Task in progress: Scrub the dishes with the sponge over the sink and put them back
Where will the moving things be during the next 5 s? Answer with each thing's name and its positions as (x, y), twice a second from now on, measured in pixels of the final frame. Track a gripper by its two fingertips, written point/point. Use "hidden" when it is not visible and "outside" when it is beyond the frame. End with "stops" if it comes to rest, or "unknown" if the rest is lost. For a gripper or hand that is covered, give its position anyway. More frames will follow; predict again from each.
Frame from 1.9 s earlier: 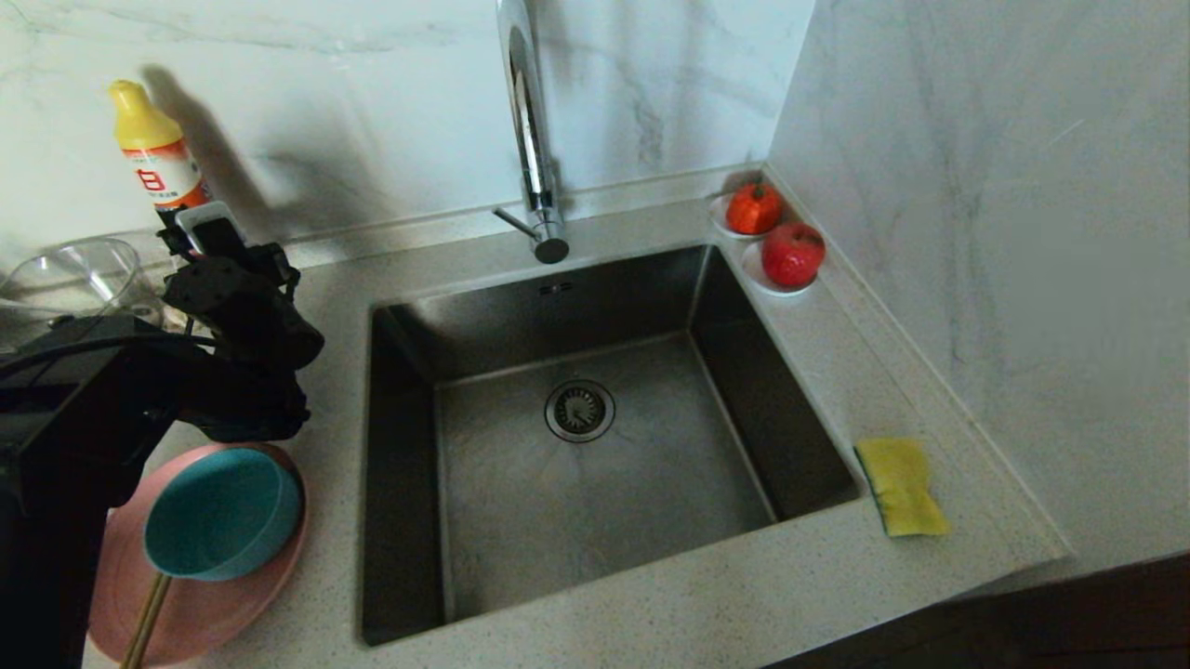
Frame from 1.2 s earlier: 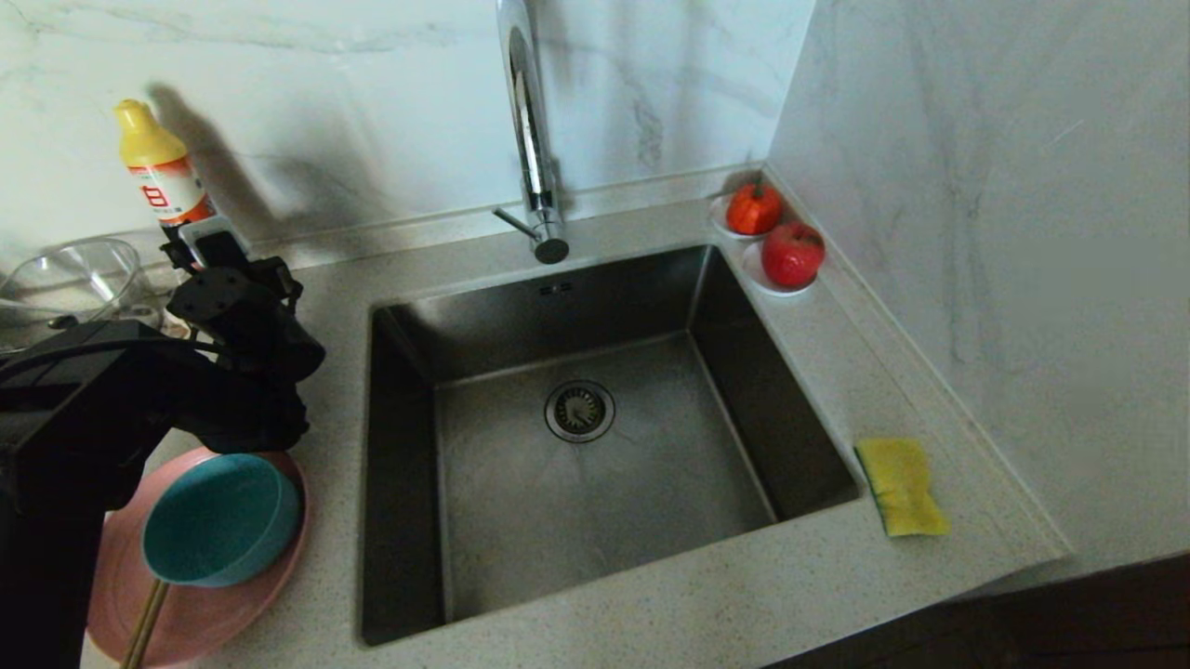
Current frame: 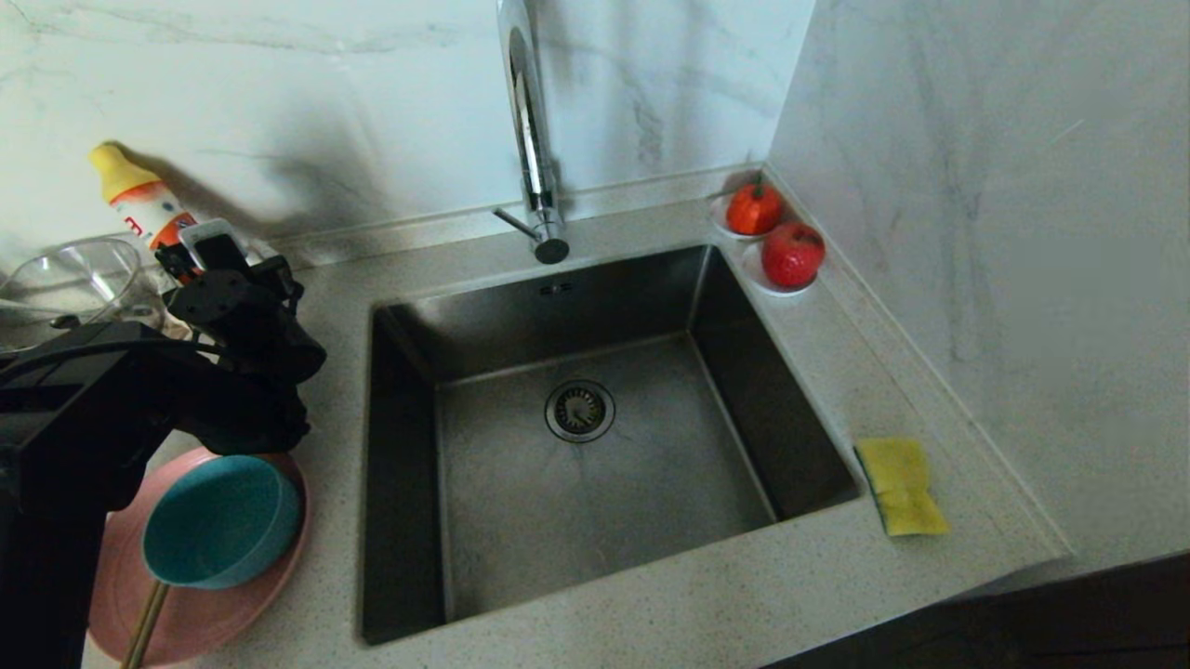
yellow and orange dish soap bottle: (180, 238) (183, 283) (184, 295) stops
clear glass bowl: (72, 292) (42, 310) (33, 320) (33, 324) hidden (41, 340) stops
robot's left gripper: (150, 254)/(238, 226) (161, 267)/(250, 237) (198, 258)/(223, 249) (192, 237)/(194, 237) (180, 214)/(181, 214) (173, 244)/(174, 243) (119, 293)/(120, 292) (156, 304)/(156, 303) (144, 304)/(144, 303) (145, 324)/(145, 323) (160, 330)/(160, 329)

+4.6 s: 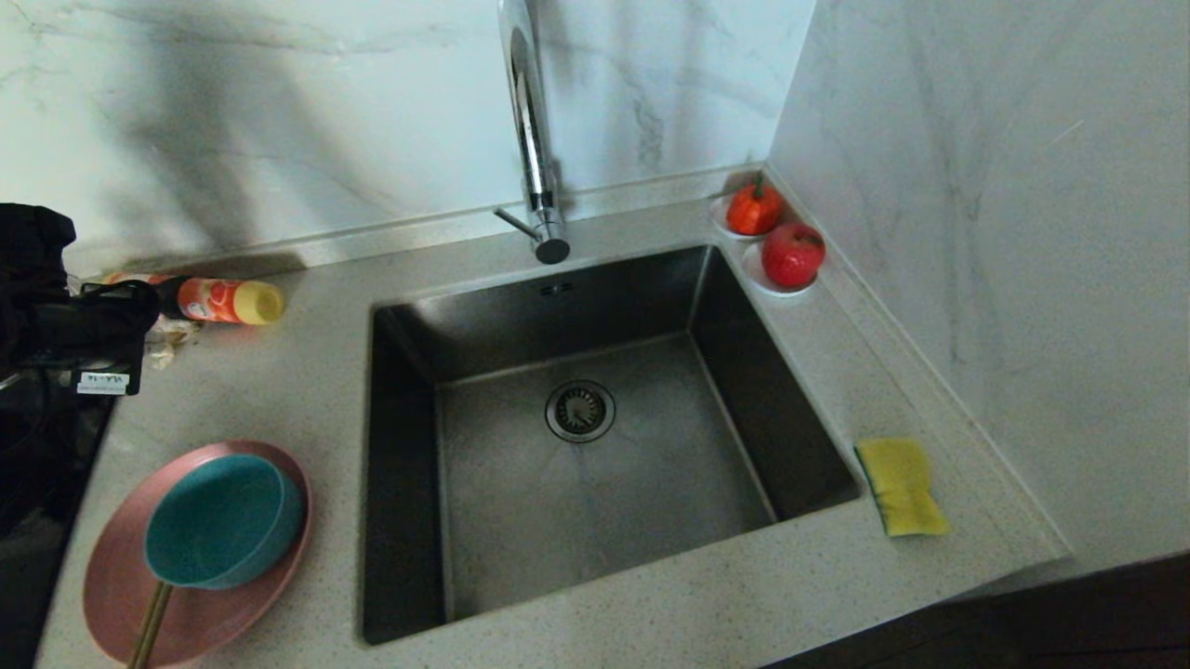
robot's left gripper: (146, 327)/(146, 326) (163, 328)/(163, 327) (173, 319)/(173, 318) (160, 298)/(160, 297) (138, 272)/(137, 270) (173, 295)/(173, 294) (184, 297)/(184, 296) (192, 302)/(192, 301) (192, 294)/(192, 293) stops

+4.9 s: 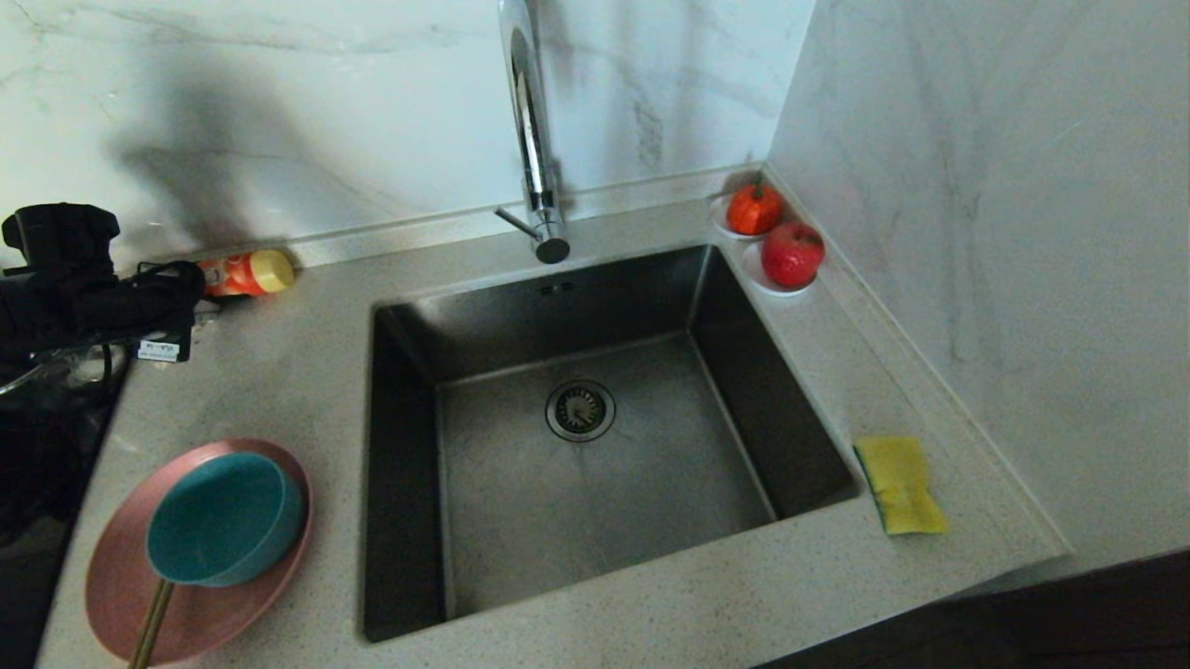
robot's left gripper: (200, 294)/(200, 293) (200, 293)/(200, 292) (195, 293)/(195, 292) (184, 288)/(184, 287) (156, 254)/(156, 252) (148, 263)/(153, 223) (146, 287)/(149, 218) (156, 307)/(157, 230) (169, 298)/(169, 219) (182, 290)/(180, 212) (194, 279)/(189, 202)

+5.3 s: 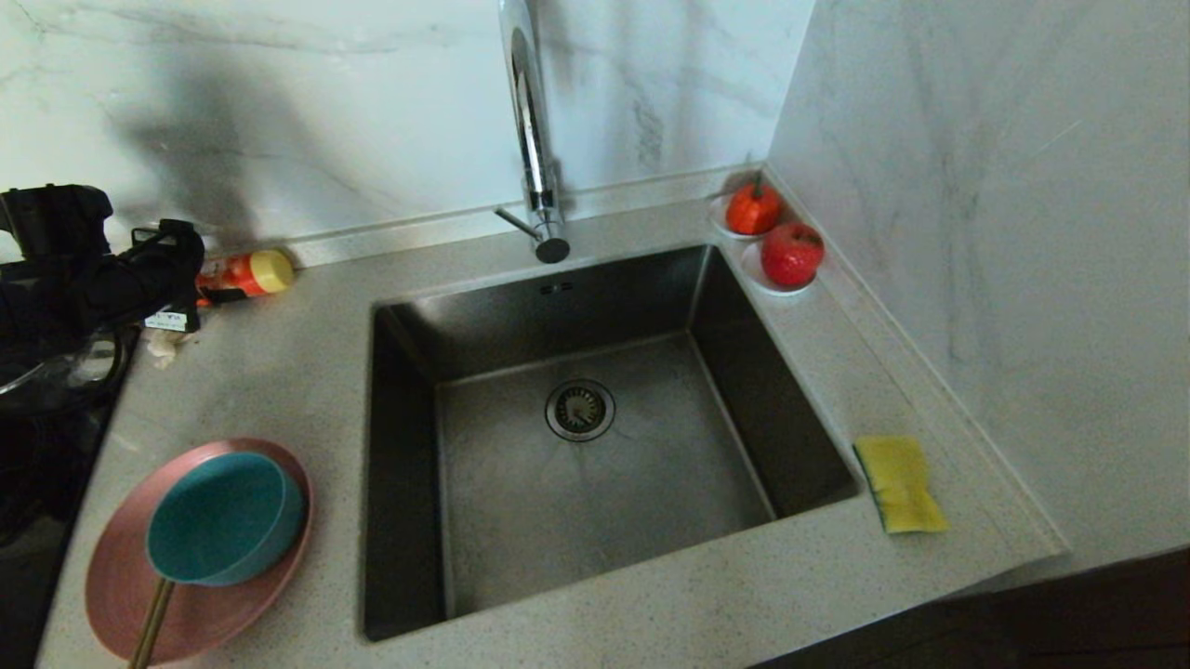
yellow and orange dish soap bottle: (199, 284) (199, 284) (199, 284) (199, 284) (200, 284) (204, 282) (219, 271) (226, 250) (234, 275) (236, 284) (236, 284)
robot's left gripper: (201, 288)/(197, 212) (195, 292)/(190, 214) (196, 295)/(193, 217) (198, 292)/(196, 216) (200, 278)/(200, 240) (212, 275)/(214, 240) (229, 263)/(232, 228) (216, 224)/(216, 223) (213, 224)/(213, 223) (216, 246)/(217, 245) (218, 255)/(218, 254)

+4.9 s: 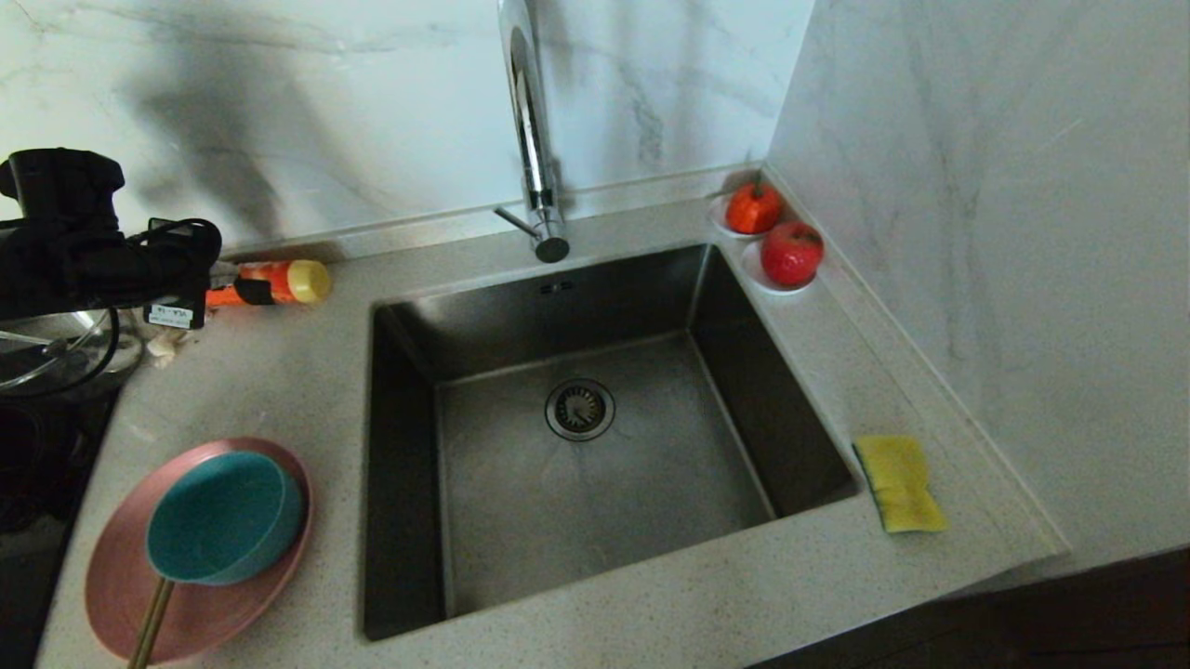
robot's left gripper: (218, 256)/(218, 255) (217, 273)/(218, 230) (229, 295)/(230, 230) (231, 278)/(230, 218) (239, 269)/(239, 245) (242, 273)/(242, 249) (234, 242)/(234, 241) (238, 238)/(238, 237) (238, 261)/(240, 227) (235, 284)/(234, 222) (233, 300)/(231, 227)

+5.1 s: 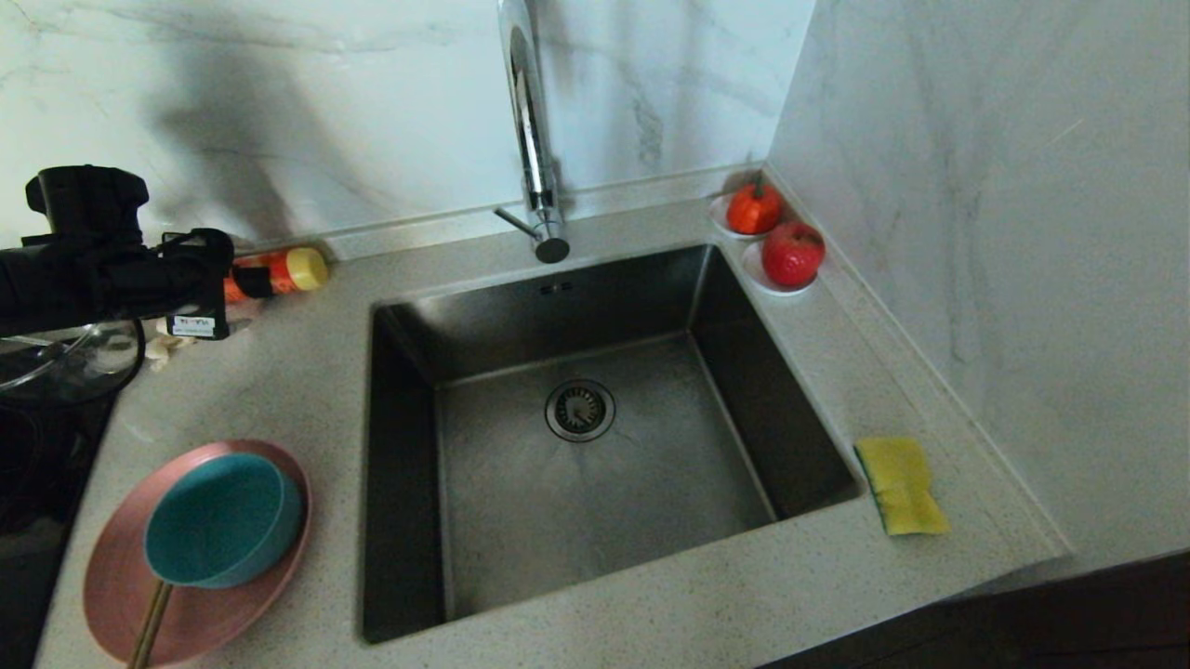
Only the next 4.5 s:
robot's left gripper: (234, 302)/(231, 229) (238, 306)/(234, 229) (223, 298)/(218, 219) (215, 297)/(211, 219) (211, 293)/(206, 215) (218, 297)/(216, 220) (224, 296)/(223, 219) (226, 290)/(224, 214) (229, 285)/(227, 209) (237, 280)/(235, 214)

